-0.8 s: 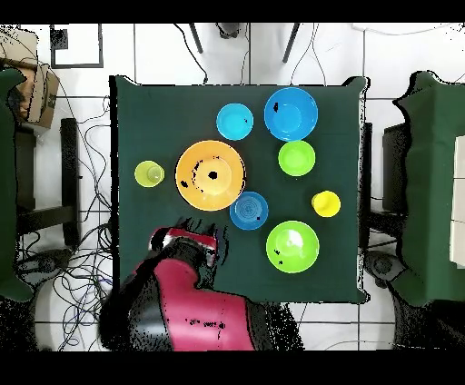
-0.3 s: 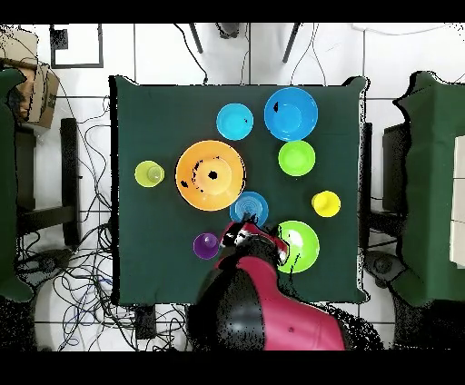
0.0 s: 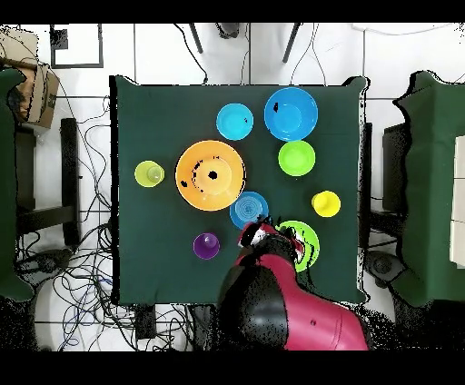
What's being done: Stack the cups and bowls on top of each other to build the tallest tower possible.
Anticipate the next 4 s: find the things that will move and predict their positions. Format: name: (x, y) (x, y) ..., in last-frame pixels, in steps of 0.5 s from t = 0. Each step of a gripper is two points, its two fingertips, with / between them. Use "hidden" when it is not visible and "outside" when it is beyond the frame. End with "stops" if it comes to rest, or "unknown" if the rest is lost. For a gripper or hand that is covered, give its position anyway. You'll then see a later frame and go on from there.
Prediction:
gripper: (272, 217)/(288, 226) (260, 217)/(276, 222) (247, 223)/(262, 226) (258, 214)/(273, 218) (272, 210)/(289, 219) (242, 192)/(262, 197) (242, 184)/(261, 190) (246, 173)/(267, 180) (247, 141)/(268, 148)

